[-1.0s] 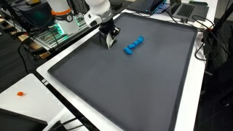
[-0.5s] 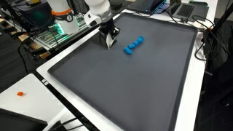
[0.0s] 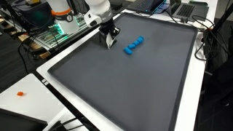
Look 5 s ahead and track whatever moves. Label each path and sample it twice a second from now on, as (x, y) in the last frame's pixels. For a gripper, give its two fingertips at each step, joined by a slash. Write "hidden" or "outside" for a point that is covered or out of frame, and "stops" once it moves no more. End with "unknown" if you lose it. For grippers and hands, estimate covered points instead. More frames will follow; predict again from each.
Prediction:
gripper: (113, 39)/(113, 39) (112, 38)/(113, 39) (111, 37)/(112, 37) (111, 38)/(111, 38) (111, 38)/(111, 38) (112, 38)/(112, 39) (112, 39)/(113, 39) (113, 39)/(113, 39) (113, 39)/(114, 39) (110, 38)/(117, 40) (108, 36)/(121, 38)

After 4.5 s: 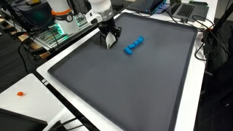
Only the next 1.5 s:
gripper: (110, 38)/(117, 40) (108, 36)/(121, 37) (107, 31)/(121, 31) (106, 22)/(122, 21)

